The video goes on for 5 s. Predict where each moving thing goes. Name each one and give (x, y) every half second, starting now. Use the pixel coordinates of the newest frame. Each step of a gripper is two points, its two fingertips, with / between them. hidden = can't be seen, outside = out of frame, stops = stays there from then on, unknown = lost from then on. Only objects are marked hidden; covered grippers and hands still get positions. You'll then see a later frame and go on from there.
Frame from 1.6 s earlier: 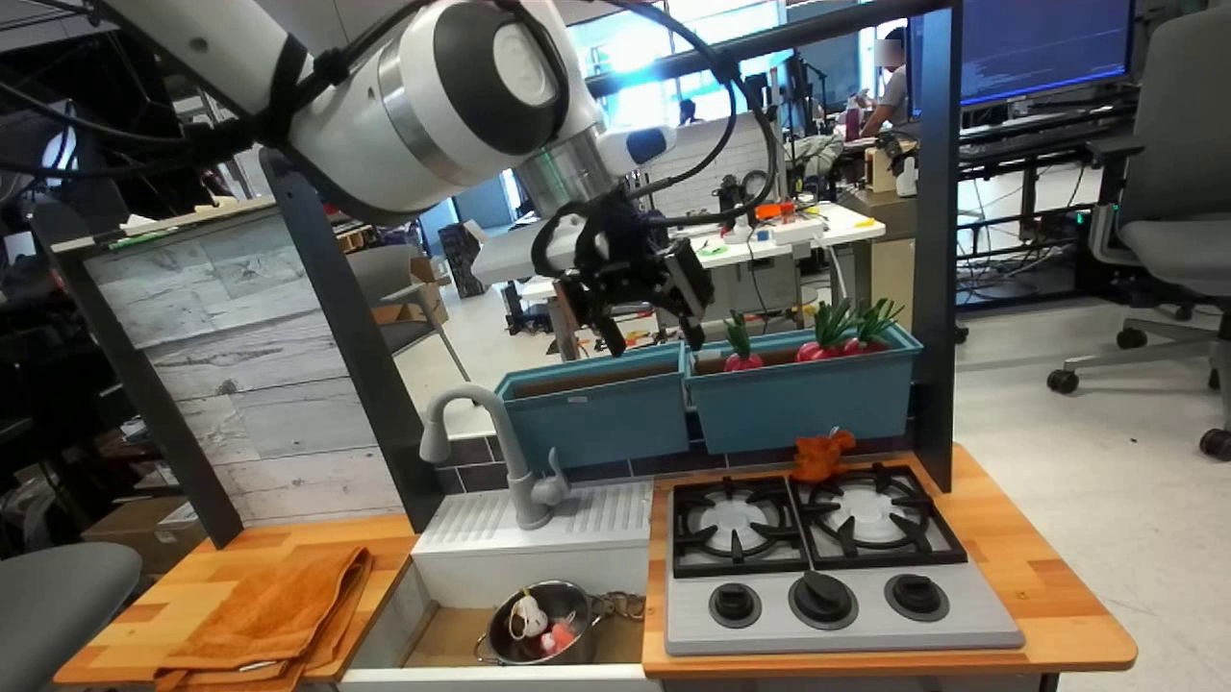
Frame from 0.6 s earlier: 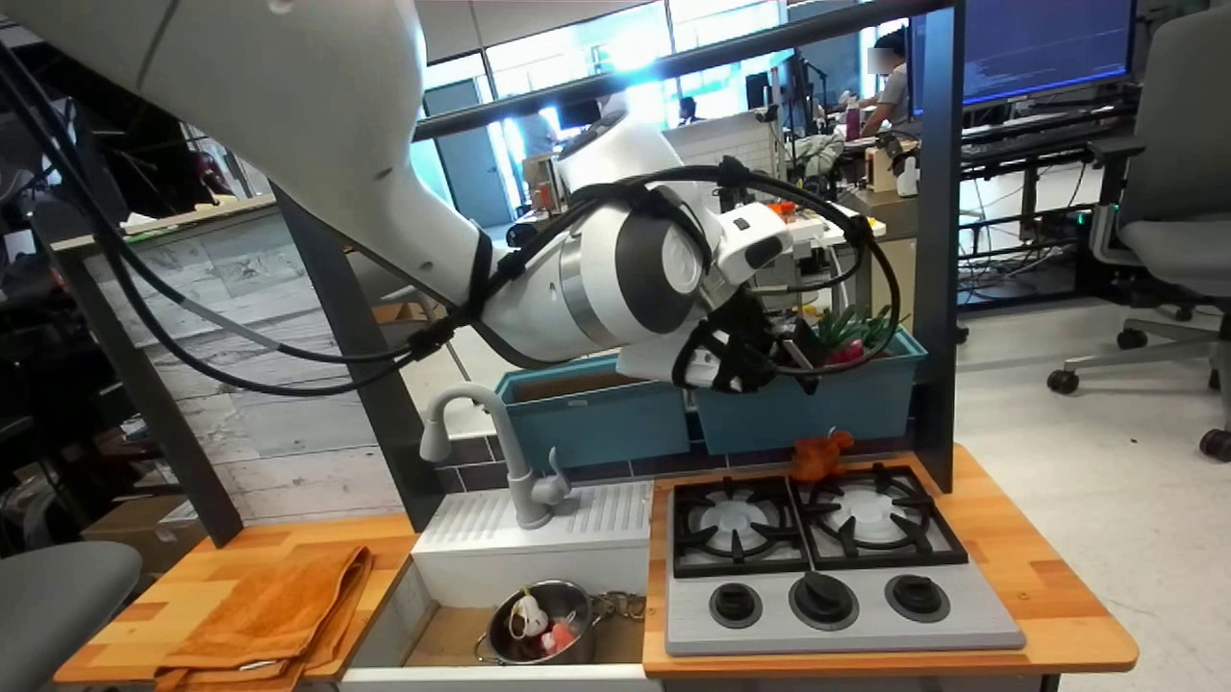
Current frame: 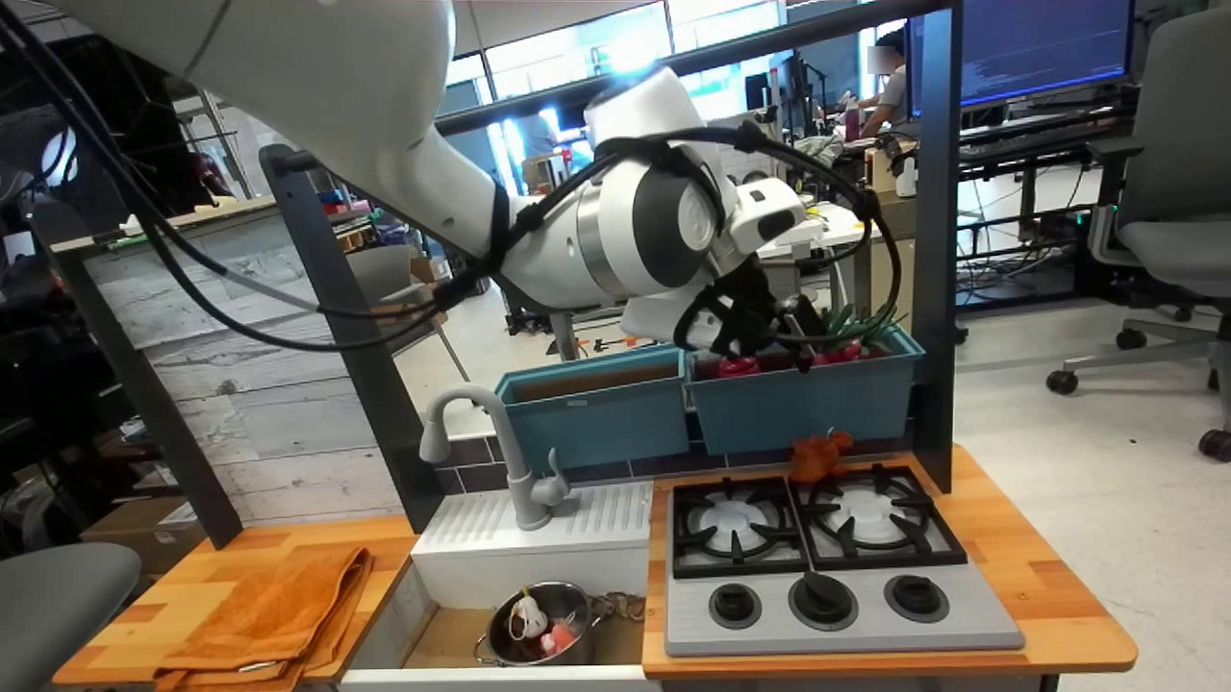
gripper: (807, 368)/(740, 358) (801, 298)/(726, 300) (878, 348)/(784, 368) (882, 407)/(793, 417) (844, 426)/(771, 425) (860, 439)/(786, 438) (864, 459)/(794, 451) (845, 451)/(809, 445) (844, 457)/(843, 456) (776, 434)/(775, 434) (799, 392)/(758, 389)

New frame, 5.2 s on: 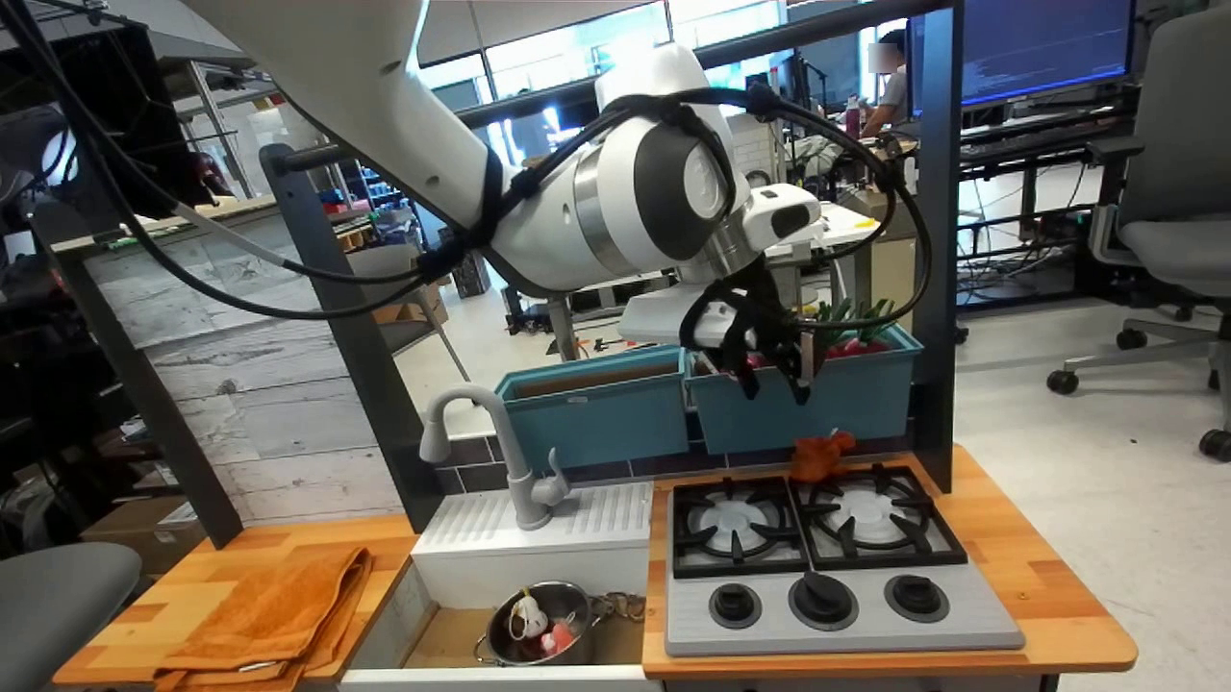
gripper: (804, 399)/(759, 395) (838, 404)/(764, 395) (861, 420)/(787, 409) (861, 419)/(788, 409) (840, 404)/(770, 392) (891, 443)/(812, 429) (902, 531)/(815, 513) (827, 463)/(752, 455) (811, 446)/(738, 437) (845, 467)/(774, 456) (825, 476)/(798, 471)

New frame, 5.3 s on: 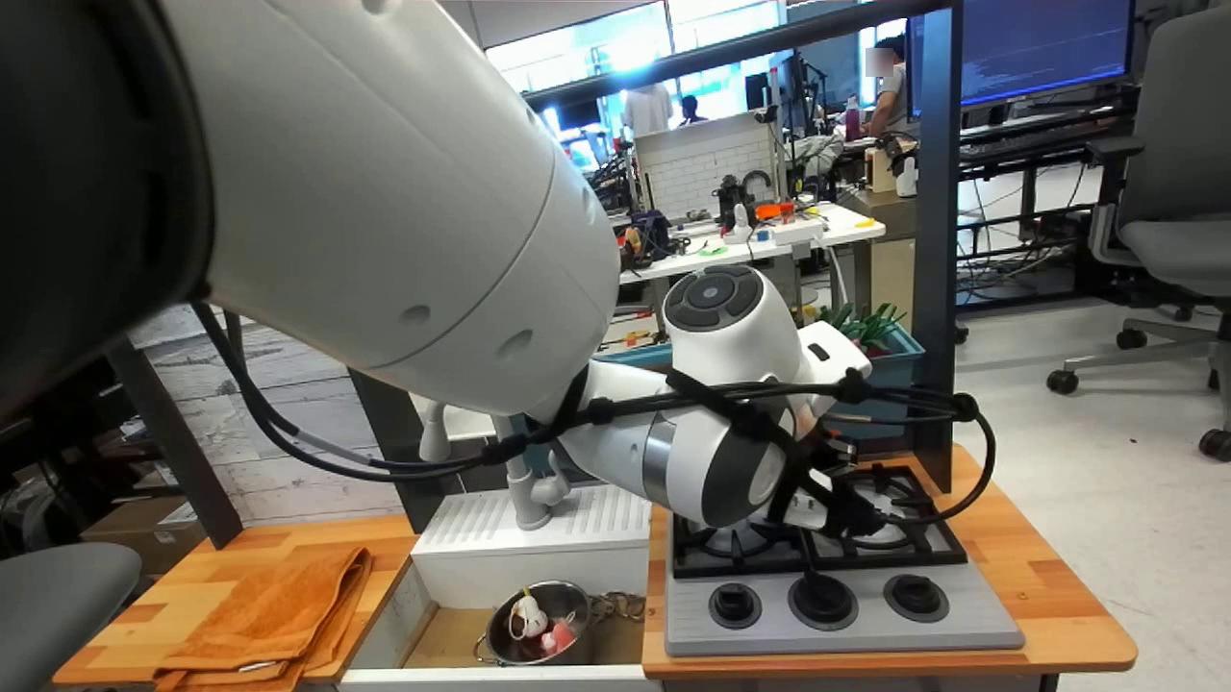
gripper: (813, 476)/(803, 474) (757, 467)/(748, 466) (664, 500)/(654, 500) (552, 551)/(542, 552) (522, 556)/(507, 556) (575, 559)/(518, 561) (601, 549)/(526, 556) (590, 496)/(508, 514) (497, 404)/(401, 434) (497, 447)/(400, 474) (316, 551)/(227, 555)

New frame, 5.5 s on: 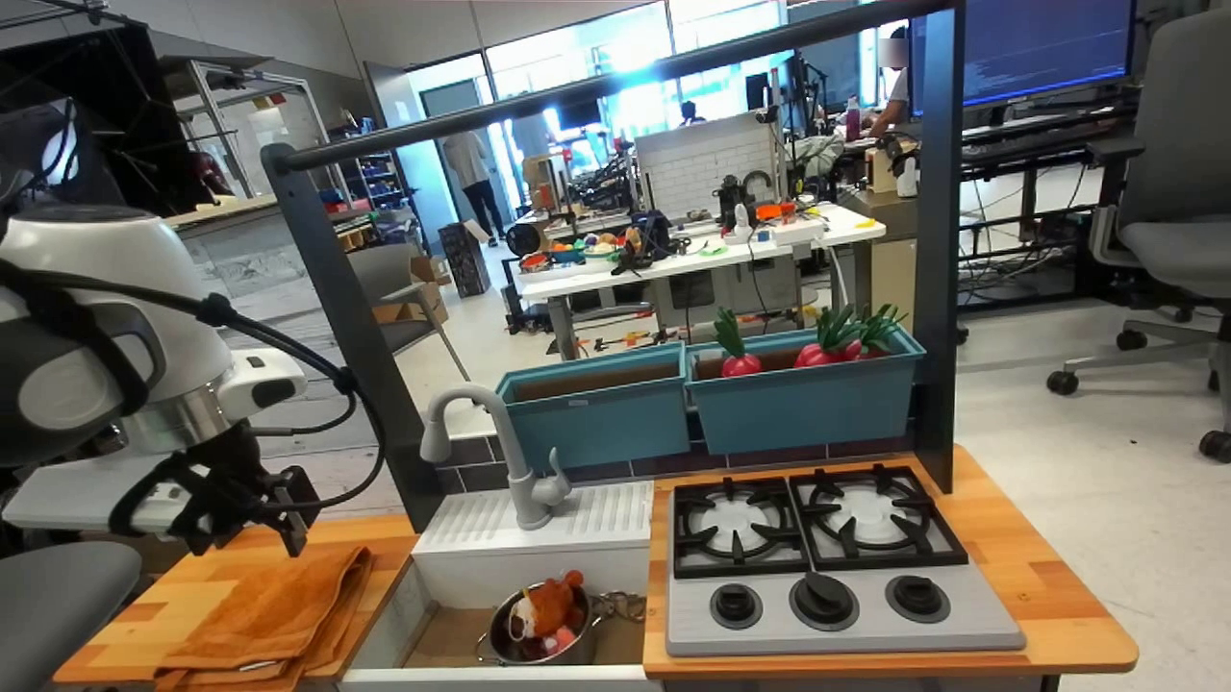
folded orange towel: (271, 619) (271, 619) (271, 619) (271, 619) (264, 621) (206, 628) (219, 600) (243, 585) (170, 615) (179, 628) (282, 623)
gripper: (297, 550)/(211, 550) (308, 547)/(222, 559) (296, 551)/(221, 573) (297, 602)/(221, 621) (320, 625)/(249, 644) (268, 646)/(196, 666) (250, 616)/(183, 635) (385, 572)/(331, 579) (255, 614)/(187, 631) (247, 636)/(175, 659) (357, 635)/(293, 657)

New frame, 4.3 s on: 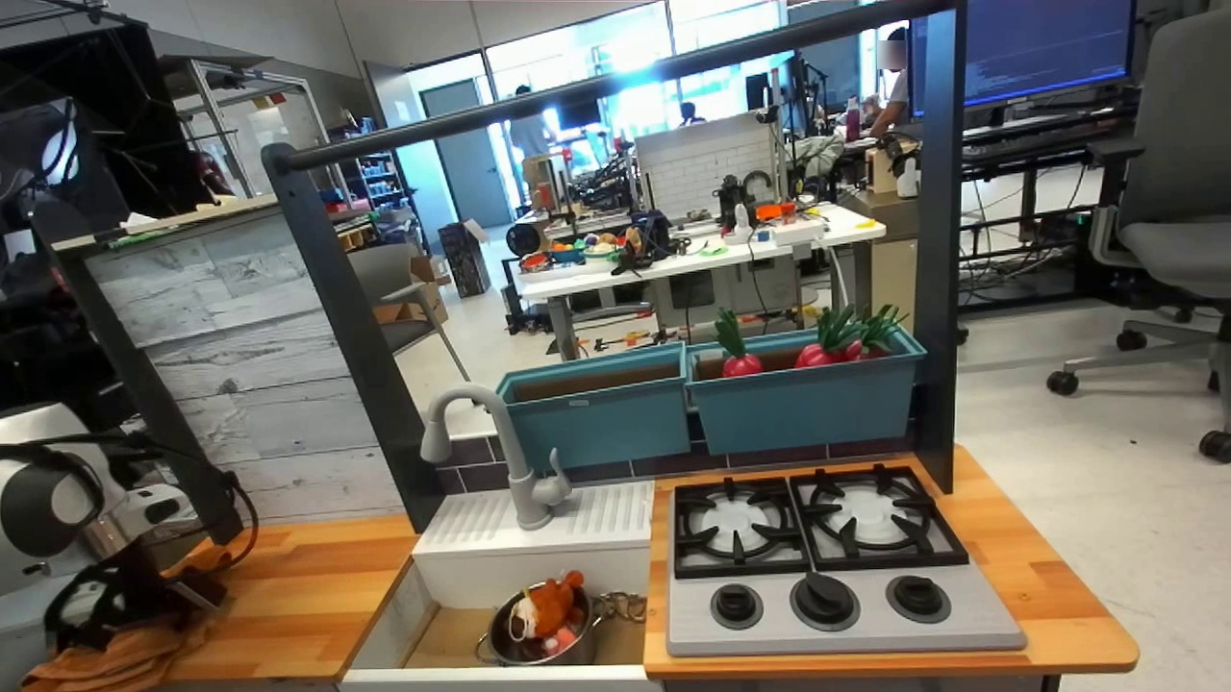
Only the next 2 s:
folded orange towel: (131, 630) (234, 626) (250, 632) (100, 673) (158, 669)
gripper: (202, 640)/(126, 663) (326, 629)/(262, 650) (310, 650)/(239, 680) (179, 685)/outside (225, 675)/outside

